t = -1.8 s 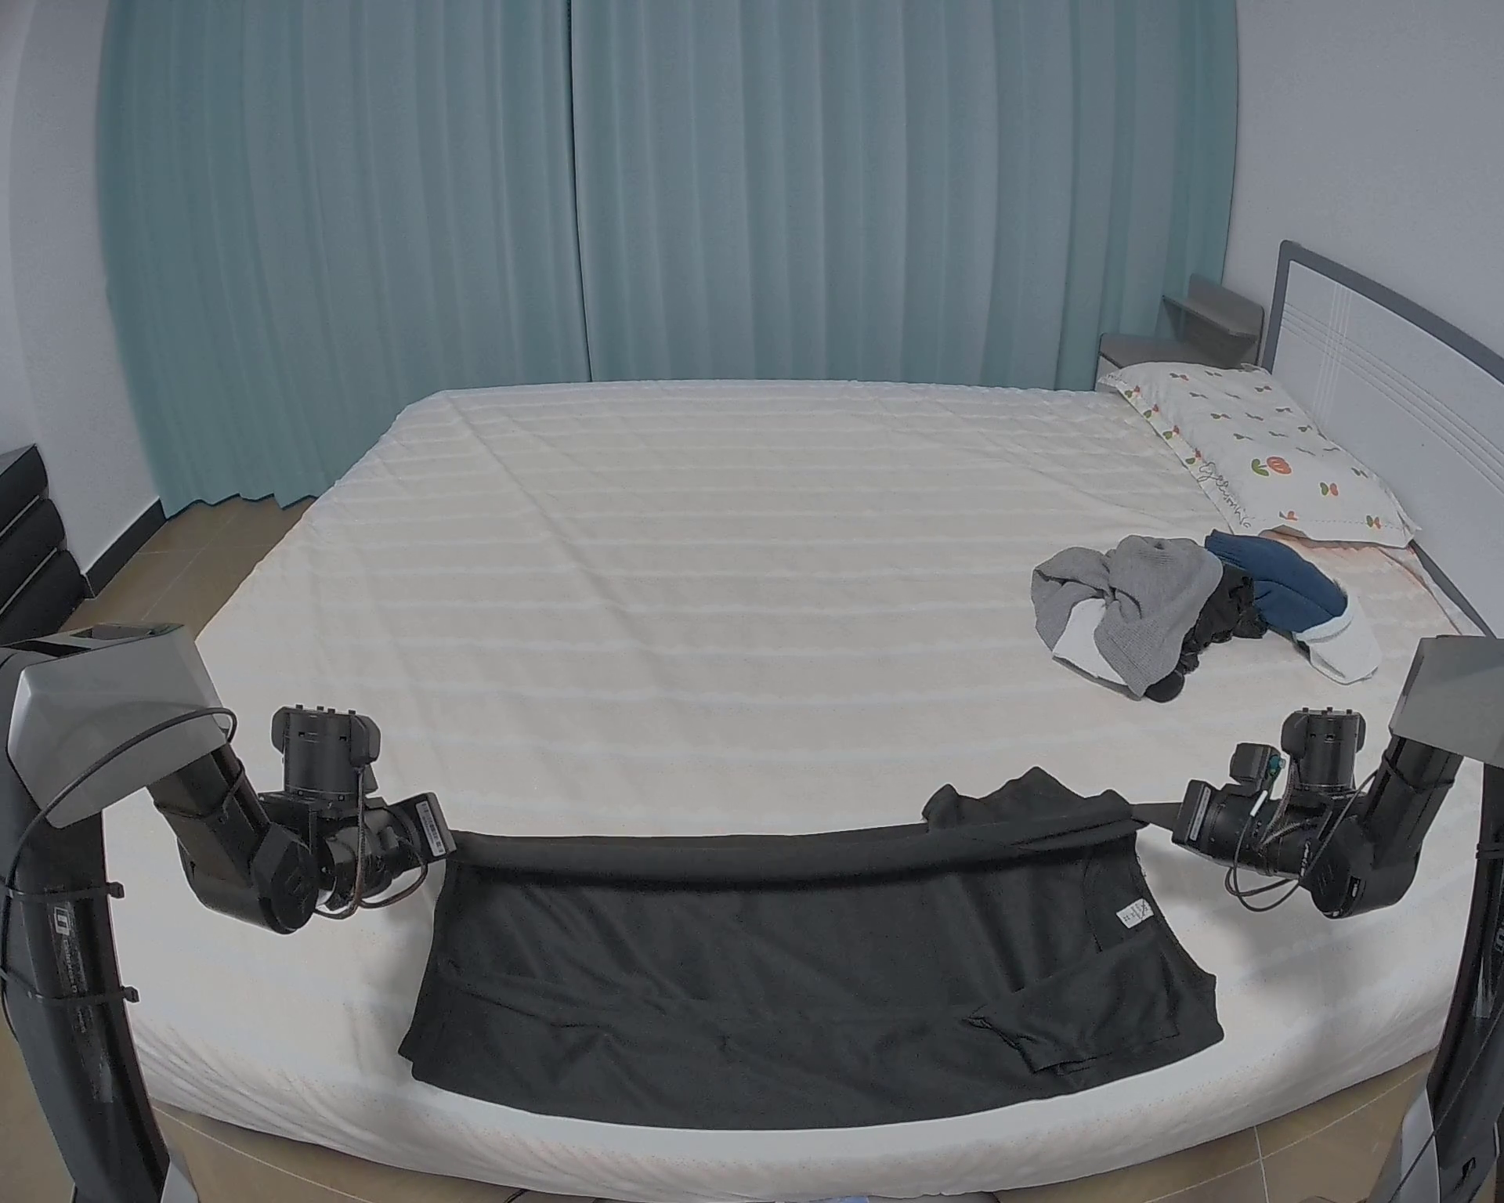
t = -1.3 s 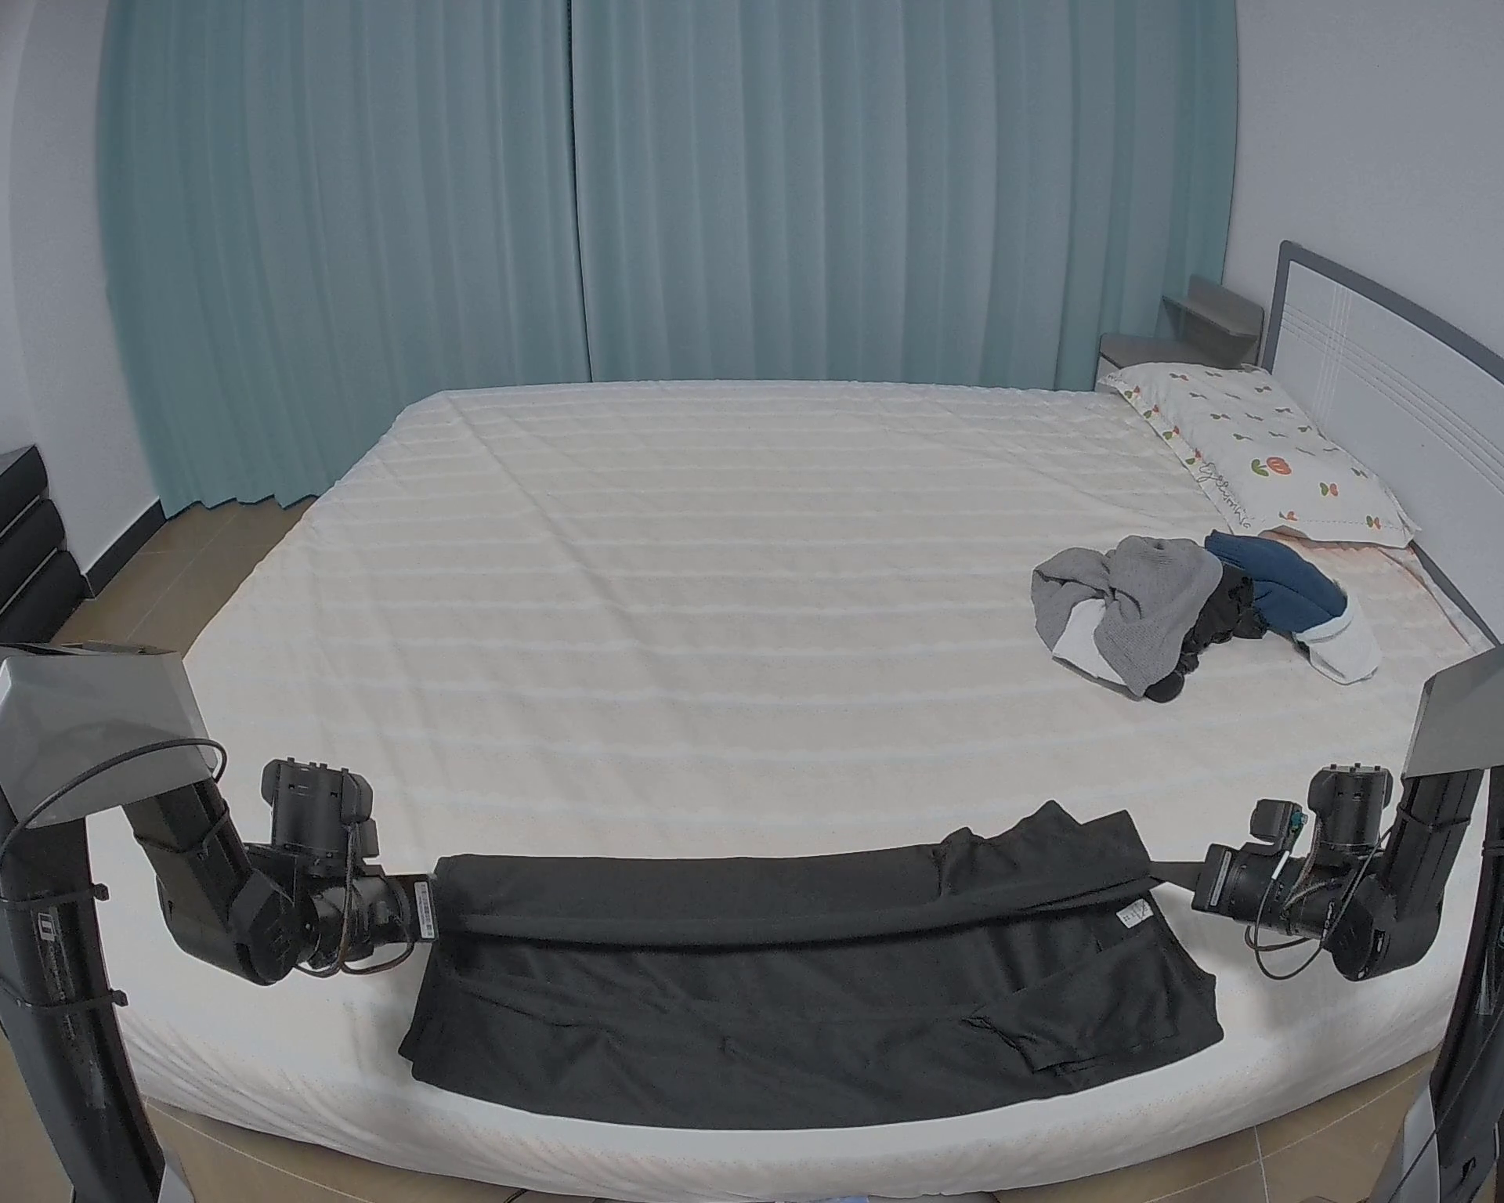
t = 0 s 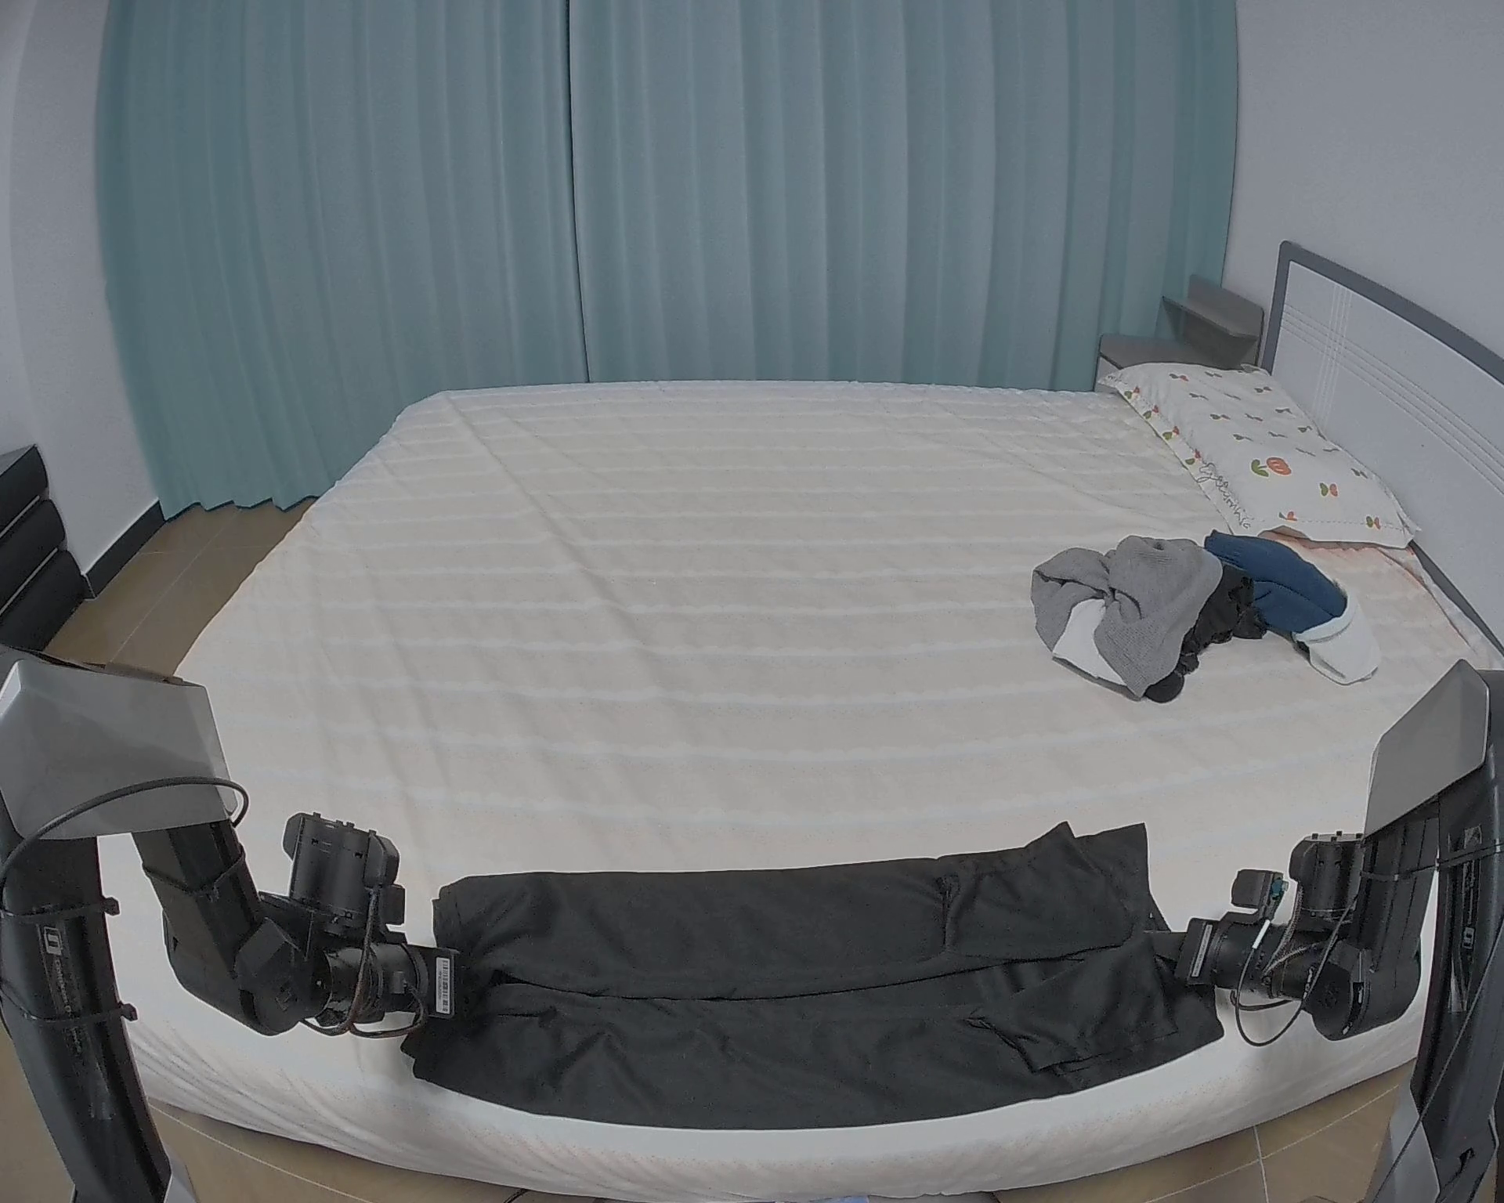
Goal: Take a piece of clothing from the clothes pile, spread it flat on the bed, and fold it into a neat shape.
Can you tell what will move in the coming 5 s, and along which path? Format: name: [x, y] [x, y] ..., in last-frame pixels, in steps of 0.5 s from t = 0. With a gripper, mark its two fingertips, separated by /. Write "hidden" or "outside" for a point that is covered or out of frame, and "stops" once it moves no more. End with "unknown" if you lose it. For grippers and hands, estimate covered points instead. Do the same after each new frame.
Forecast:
robot's left gripper: [415, 968]/[468, 977] [374, 950]/[476, 965] [344, 902]/[444, 900] [417, 954]/[504, 905] [453, 981]/[525, 908] [461, 948]/[473, 936] [456, 955]/[460, 951] [421, 946]/[502, 930] [401, 953]/[507, 982] [377, 942]/[484, 973] [335, 963]/[445, 1006]
robot's right gripper: [1140, 928]/[1145, 928] [1143, 872]/[1193, 887] [1147, 774]/[1184, 818] [1137, 770]/[1163, 833] [1136, 781]/[1159, 848] stops

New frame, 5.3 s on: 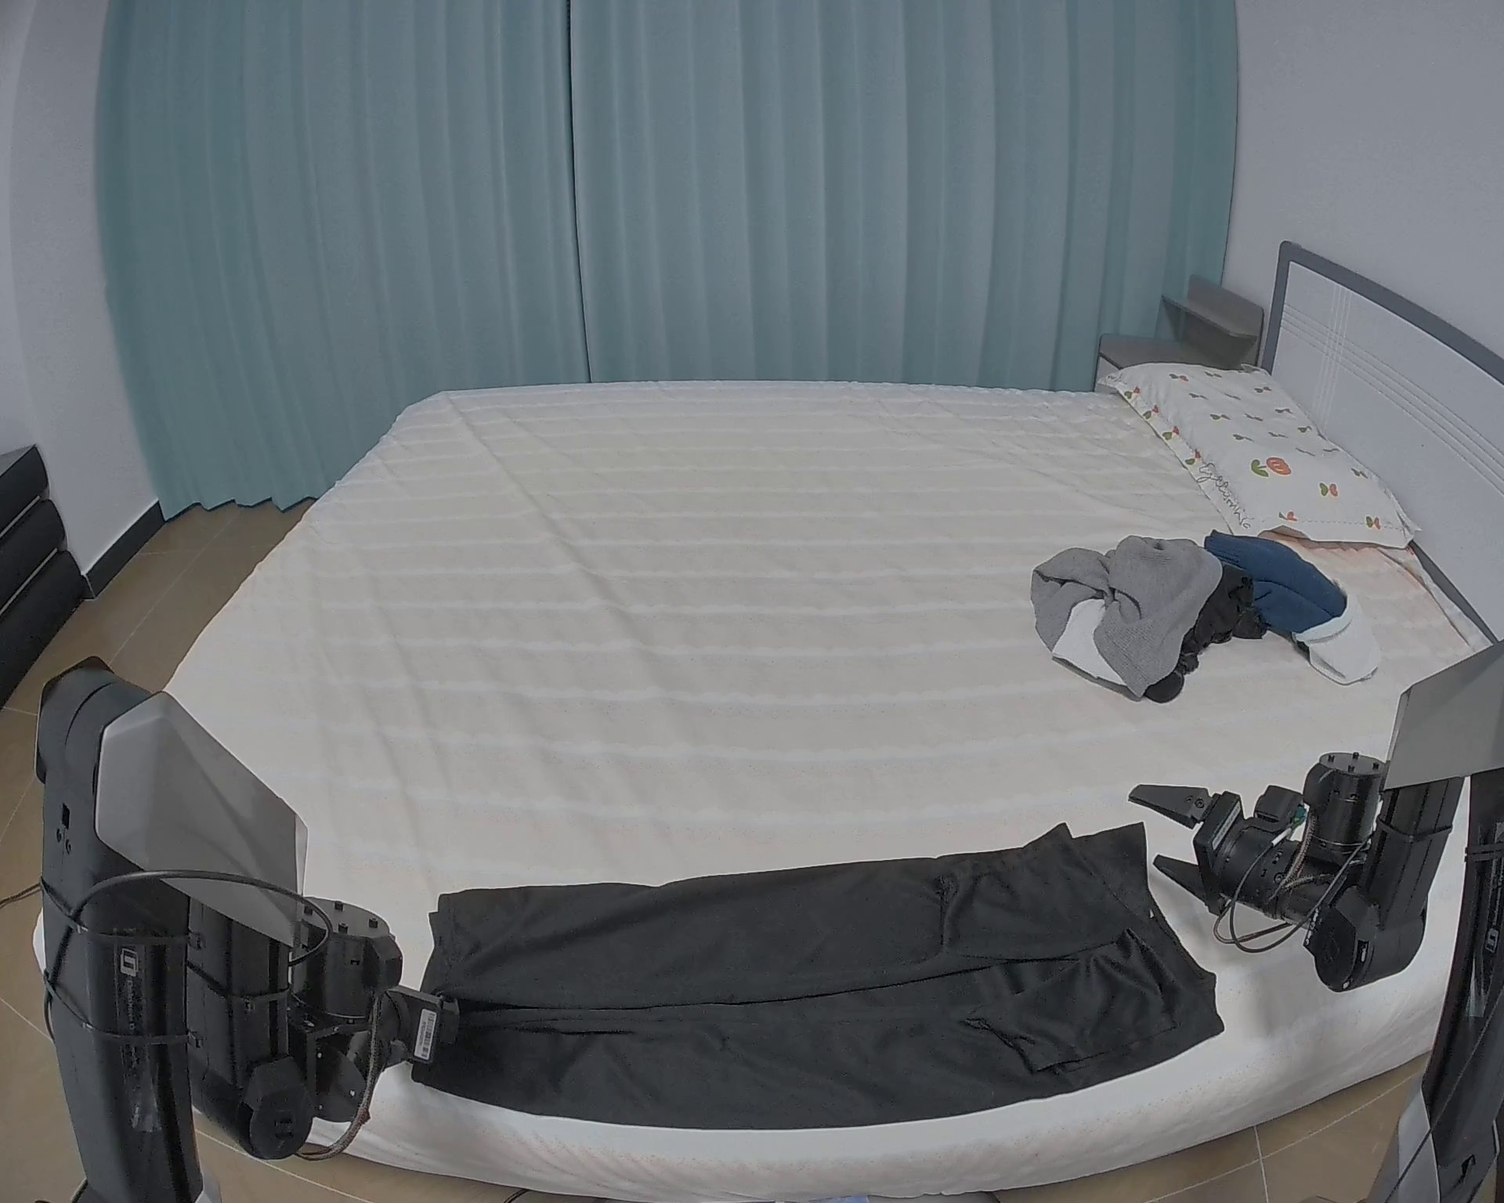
robot's left gripper: [328, 949]/[439, 987] [319, 940]/[427, 975] [292, 941]/[397, 984] [275, 938]/[376, 972] [309, 898]/[398, 883] [425, 876]/[504, 834] [424, 895]/[508, 858] [420, 921]/[502, 885] [441, 886]/[446, 883] [436, 872]/[440, 869] [437, 875]/[441, 872]

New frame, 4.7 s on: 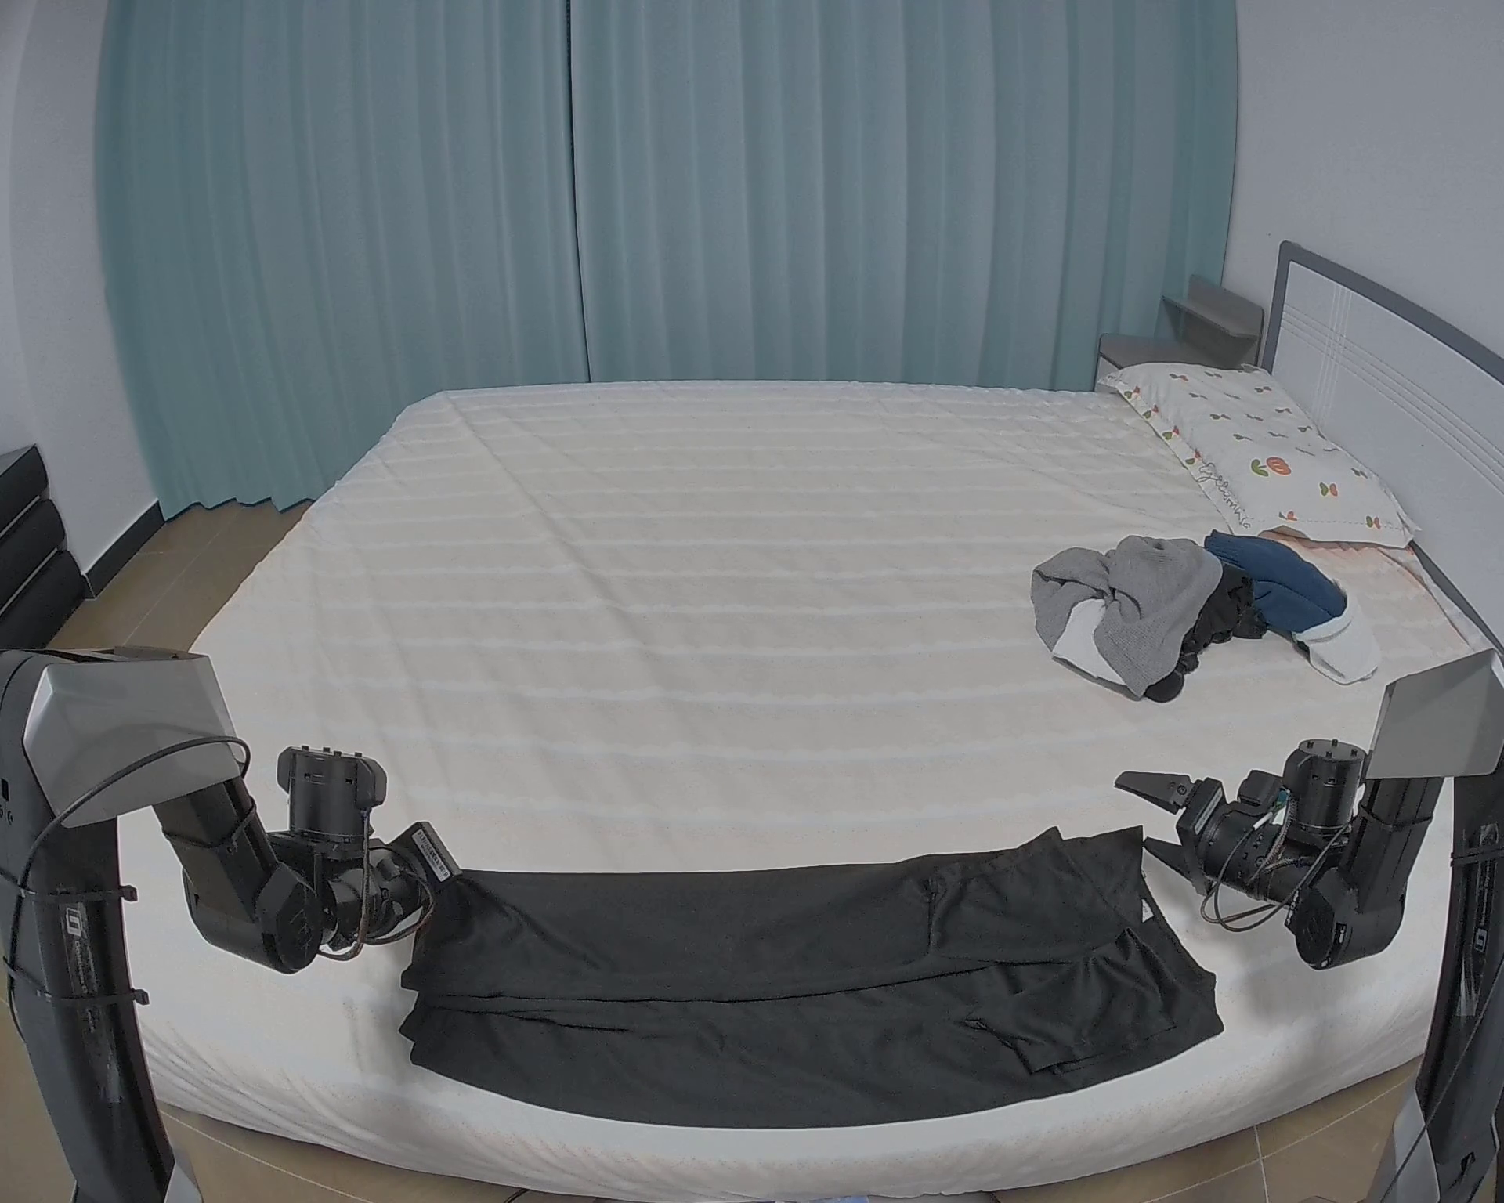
black shirt: [811, 987] [811, 987] [811, 987] [813, 980] [813, 980] [813, 970] [810, 924] [808, 888] stops
robot's left gripper: [436, 873]/[441, 870] [437, 876]/[441, 872] [438, 877]/[442, 873] [436, 873]/[440, 870] [418, 888]/[463, 851] [389, 866]/[459, 804] [387, 952]/[458, 888] [420, 970]/[492, 906] [440, 955]/[472, 932] [428, 975]/[433, 972] [394, 988]/[472, 934]
robot's right gripper: [1128, 770]/[1153, 831] [1119, 786]/[1149, 841] [1123, 810]/[1131, 821] [1137, 791]/[1140, 794] [1126, 769]/[1156, 811] [1148, 775]/[1179, 842] [1140, 797]/[1168, 873] [1143, 814]/[1170, 890] [1144, 816]/[1172, 893] [1134, 833]/[1168, 908] [1092, 853]/[1133, 928]

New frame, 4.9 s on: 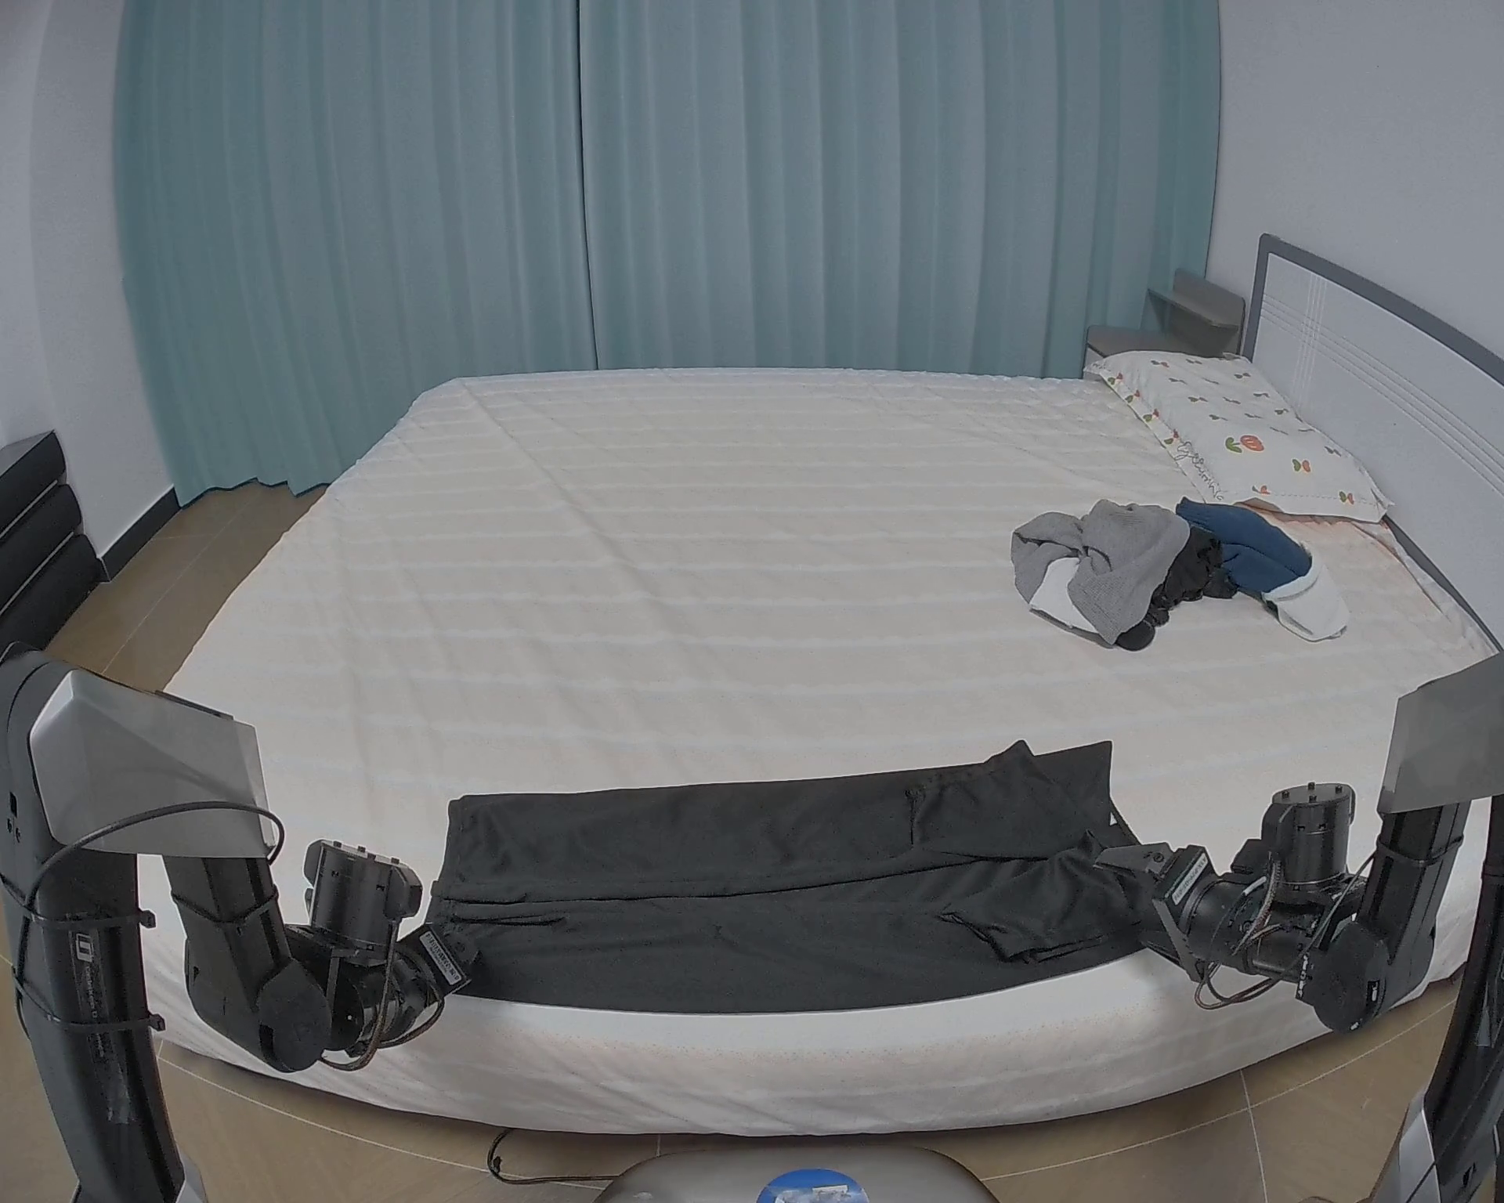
robot's left gripper: [396, 994]/[468, 948] [404, 973]/[473, 908] [401, 965]/[466, 897] stops
robot's right gripper: [1104, 850]/[1144, 925] [1057, 861]/[1102, 936] [1039, 868]/[1089, 940] [1028, 871]/[1079, 941] [1035, 884]/[1071, 931] [1059, 904]/[1062, 908] [1052, 897]/[1095, 943] [1100, 844]/[1145, 916] [1096, 845]/[1138, 916] [1107, 894]/[1111, 899] [1130, 887]/[1132, 891]

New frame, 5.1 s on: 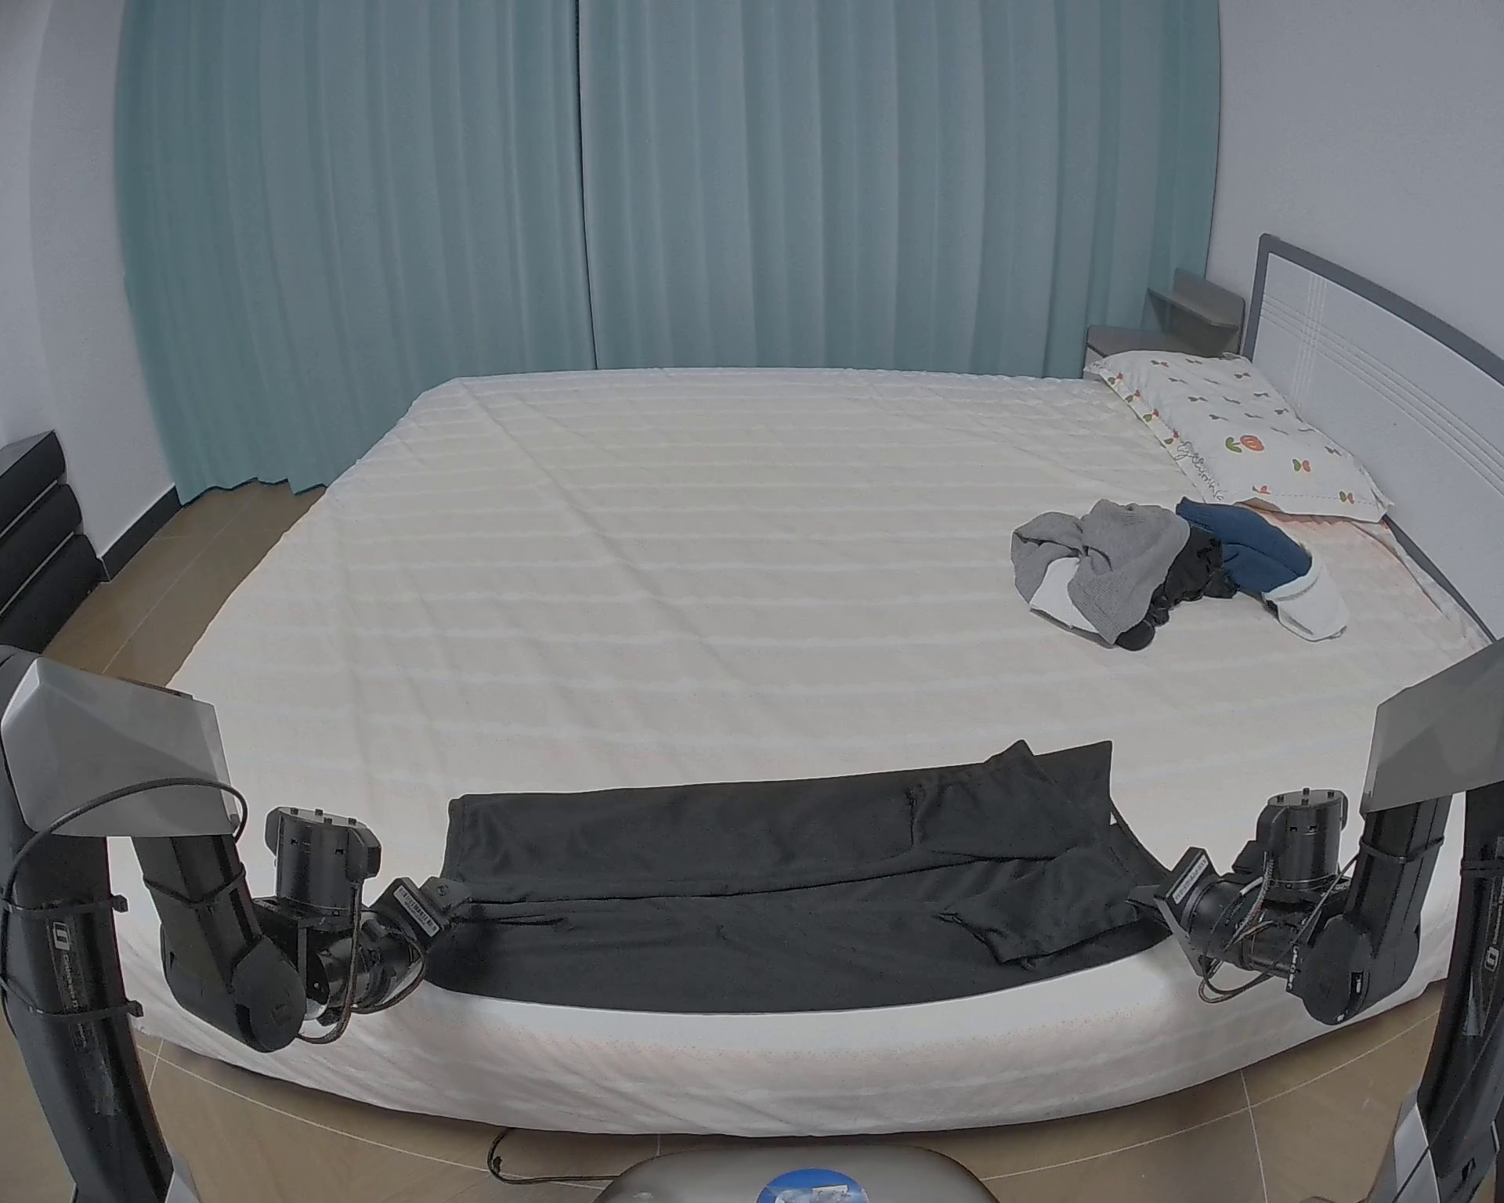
black shirt: [804, 888] [804, 888] [804, 888] [804, 942] [806, 956] [806, 959] [806, 959] [807, 954] [812, 930] [804, 924] [765, 924]
robot's left gripper: [399, 964]/[463, 895] [396, 960]/[460, 891] [382, 936]/[444, 863] [389, 923]/[451, 850] [399, 936]/[481, 897] [411, 956]/[499, 930] [467, 945]/[479, 942] [460, 949]/[466, 947] [465, 918]/[471, 915] [478, 881]/[484, 878] [508, 868]/[515, 864]
robot's right gripper: [1136, 886]/[1139, 890] [1140, 900]/[1146, 909] [1147, 836]/[1186, 906] [1174, 803]/[1201, 879] [1169, 811]/[1196, 888] [1163, 820]/[1190, 896] stops

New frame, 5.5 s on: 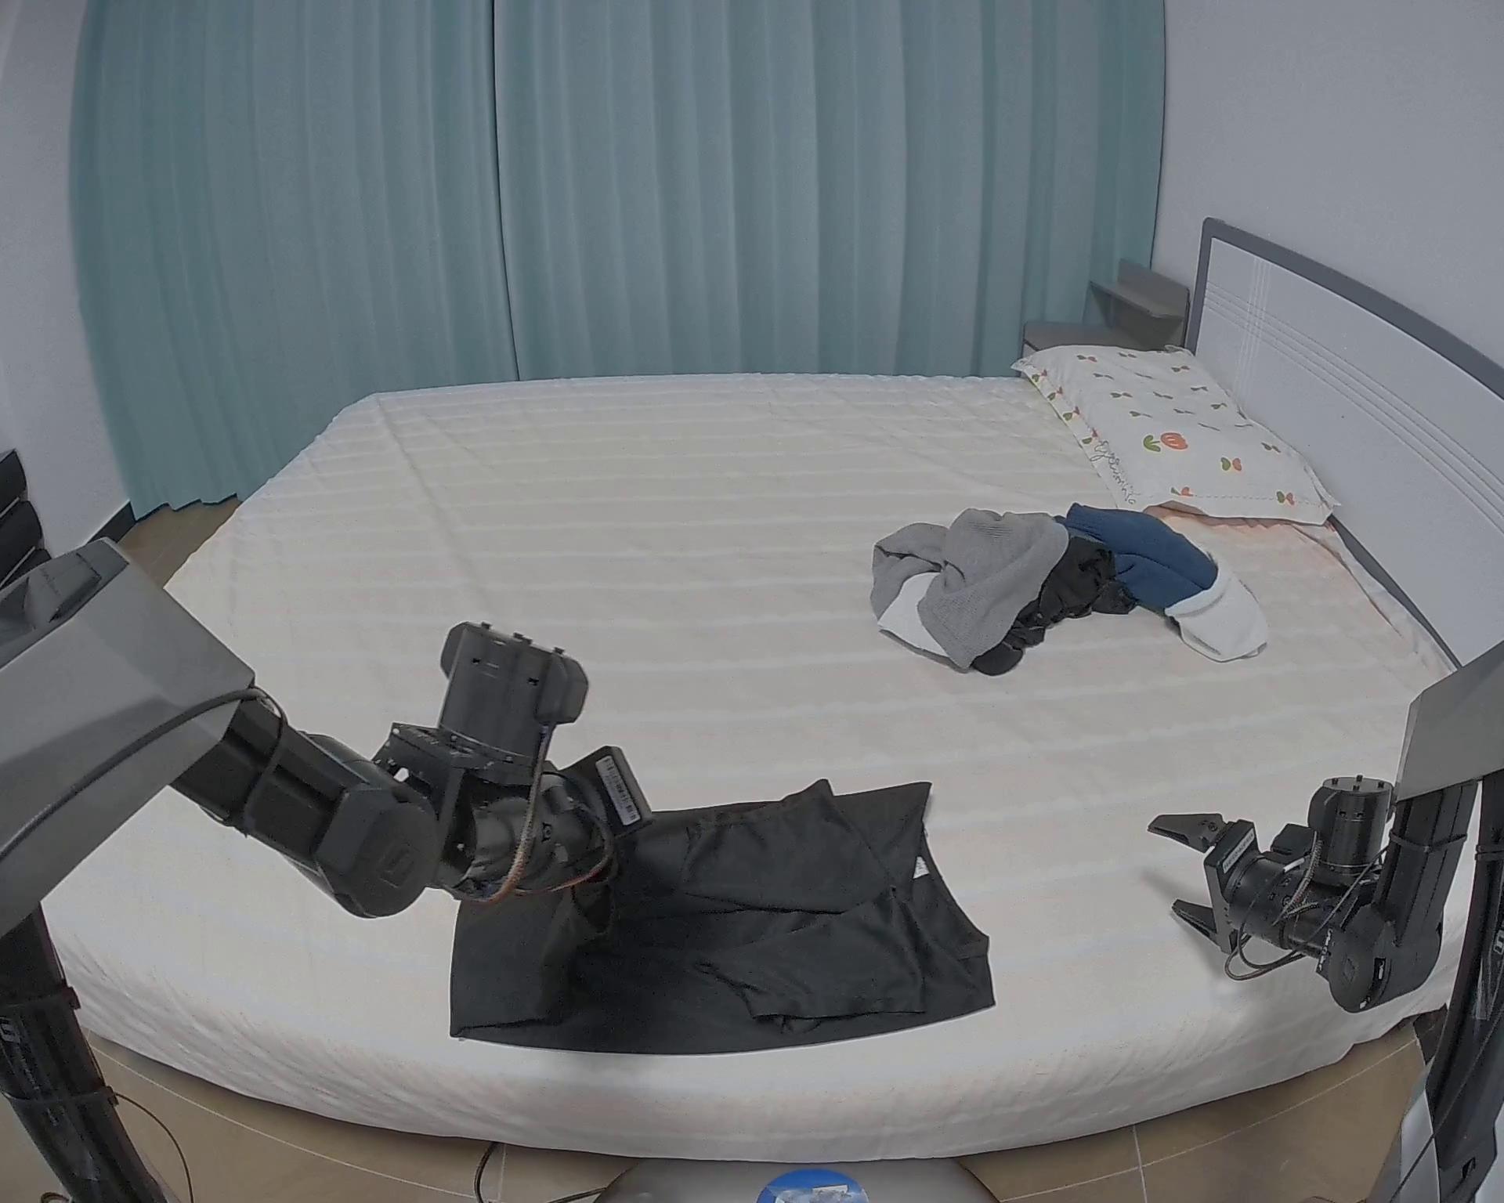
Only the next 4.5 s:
black shirt: [719, 926] [642, 928] [623, 940] [642, 938] [661, 936] [718, 935] [821, 937] [872, 948] stops
robot's left gripper: [620, 816]/[628, 812] [714, 832]/[722, 828] [686, 884]/[797, 834] [590, 883]/[692, 820] [512, 914]/[582, 831] [464, 922]/[525, 836] [463, 929]/[524, 845] stops
robot's right gripper: [1160, 816]/[1181, 895] [1158, 820]/[1180, 897] [1156, 824]/[1179, 900] [1154, 826]/[1178, 902] [1152, 827]/[1177, 902] [1079, 828]/[1120, 900] [928, 791]/[998, 860] [876, 837]/[960, 897] [866, 839]/[951, 894] [947, 834]/[952, 837]

